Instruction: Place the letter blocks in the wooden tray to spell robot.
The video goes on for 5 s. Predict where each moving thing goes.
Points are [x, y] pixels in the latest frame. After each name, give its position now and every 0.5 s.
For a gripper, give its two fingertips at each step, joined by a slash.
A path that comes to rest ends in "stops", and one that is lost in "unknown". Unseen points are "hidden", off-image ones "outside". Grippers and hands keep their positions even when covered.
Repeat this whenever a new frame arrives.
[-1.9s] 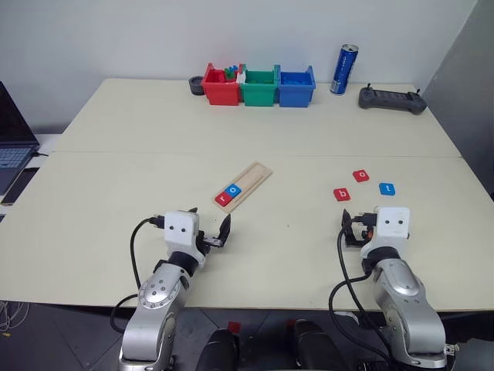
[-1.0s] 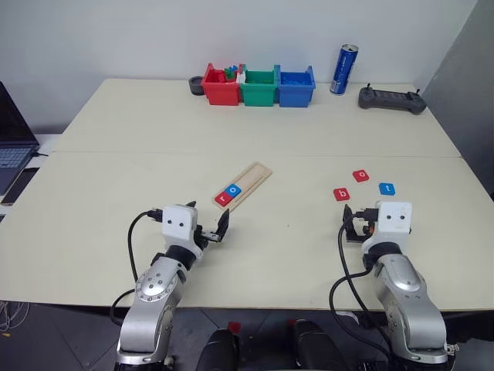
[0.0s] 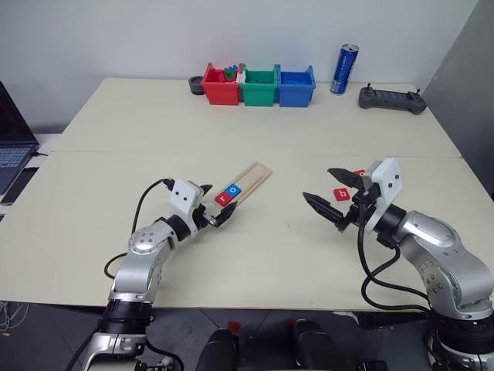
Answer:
wooden tray: [242, 187] [242, 187] [242, 187] [243, 187] [252, 195] [287, 226] [290, 234] [293, 242] stops
red letter r block: [223, 199] [223, 199] [223, 199] [223, 199] [230, 204] [257, 228] [260, 233] [262, 238] stops
blue letter o block: [233, 190] [233, 190] [233, 190] [233, 190] [241, 197] [272, 225] [275, 232] [278, 238] stops
left gripper: [213, 185]/[238, 202] [216, 186]/[239, 203] [219, 186]/[240, 204] [222, 186]/[242, 204] [232, 192]/[247, 211] [265, 215]/[270, 243] [269, 220]/[271, 250] [273, 226]/[272, 256] [272, 219]/[274, 251] [271, 210]/[277, 245] [269, 206]/[279, 241]
right gripper: [303, 192]/[327, 170] [298, 199]/[320, 175] [293, 205]/[312, 179] [291, 206]/[309, 180] [296, 210]/[314, 182] [315, 238]/[327, 204] [318, 240]/[330, 206] [321, 242]/[333, 208] [322, 231]/[340, 202] [324, 217]/[347, 196] [328, 204]/[357, 192]

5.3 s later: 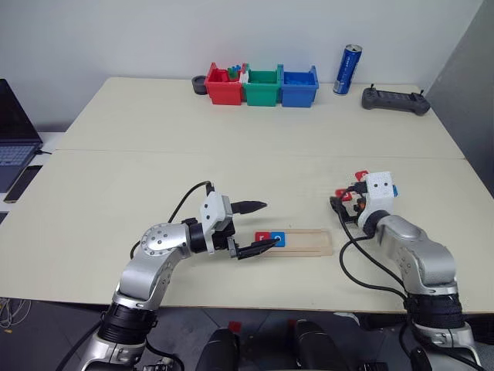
red letter b block: [343, 195] [344, 194] [351, 208] [359, 241] [359, 242] [360, 243] [360, 243] [347, 236] [323, 223] [306, 230] [296, 235]
left gripper: [268, 205]/[280, 240] [265, 207]/[278, 242] [265, 212]/[277, 247] [266, 223]/[276, 261] [269, 223]/[278, 262] [272, 224]/[280, 264] [275, 226]/[282, 268] [269, 227]/[276, 268] [255, 225]/[264, 263] [251, 224]/[263, 260] [249, 223]/[262, 259]
right gripper: [331, 197]/[364, 191] [331, 196]/[360, 191] [344, 212]/[360, 207] [351, 245]/[367, 238] [353, 250]/[363, 226] [355, 255]/[359, 221] [356, 261]/[356, 230] [346, 249]/[346, 226] [322, 232]/[323, 215] [306, 239]/[307, 222] [296, 243]/[296, 227]

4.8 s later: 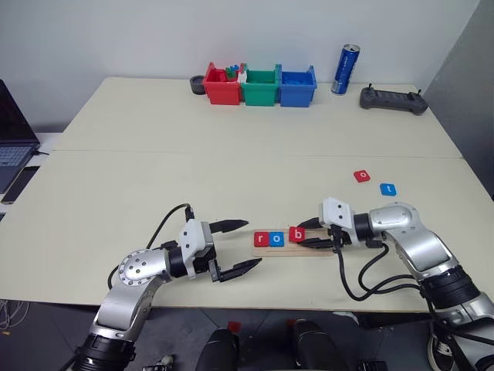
red letter o block: [362, 176] [362, 176] [362, 176] [362, 176] [362, 176] [362, 176] [360, 176] [358, 175] [357, 175] [360, 184] [357, 229]
right gripper: [296, 243]/[297, 226] [294, 244]/[295, 227] [293, 245]/[293, 228] [293, 247]/[293, 230] [293, 255]/[293, 223] [310, 232]/[316, 202] [324, 210]/[340, 188] [337, 187]/[363, 175] [348, 179]/[365, 173] [353, 188]/[368, 182] [350, 232]/[366, 226]

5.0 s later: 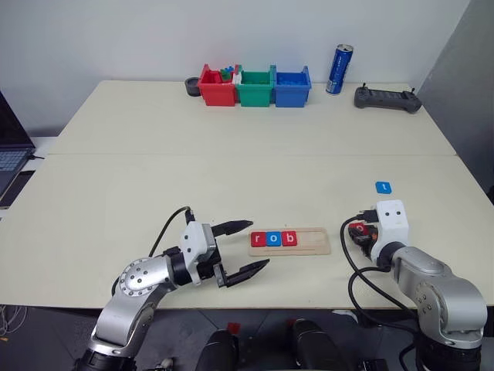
right gripper: [350, 232]/[366, 226] [352, 239]/[363, 225] [354, 247]/[360, 222] [357, 253]/[359, 220] [356, 246]/[358, 221] [355, 239]/[356, 222] [353, 239]/[361, 226] [349, 236]/[364, 228] [349, 223]/[374, 206] [344, 235]/[353, 205] [350, 245]/[349, 214]

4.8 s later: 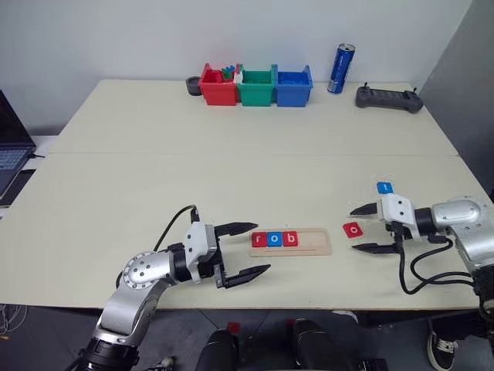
red letter o block: [352, 230] [352, 230] [341, 222] [320, 230] [309, 237] [308, 237] [306, 238] [313, 237] [334, 236] [356, 239] [354, 238]
right gripper: [351, 247]/[350, 213] [349, 243]/[347, 216] [341, 232]/[341, 213] [320, 239]/[321, 222] [309, 246]/[310, 229] [308, 246]/[309, 229] [306, 246]/[307, 229] [313, 246]/[313, 229] [334, 244]/[335, 227] [355, 247]/[357, 231] [364, 254]/[357, 217]

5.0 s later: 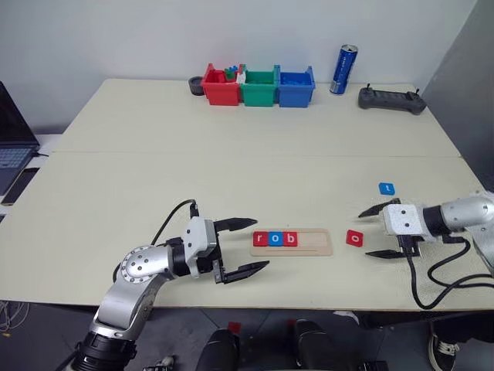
red letter o block: [354, 238] [354, 238] [354, 238] [354, 238] [354, 238] [354, 238] [356, 224] [353, 227] [350, 229] stops
right gripper: [364, 254]/[357, 217] [365, 243]/[340, 220] [363, 243]/[334, 225] [355, 248]/[350, 224] [347, 251]/[360, 224] [346, 247]/[356, 225] [348, 230]/[361, 218] [345, 230]/[361, 226] [347, 200]/[377, 196] [349, 211]/[370, 194] [348, 243]/[355, 214]

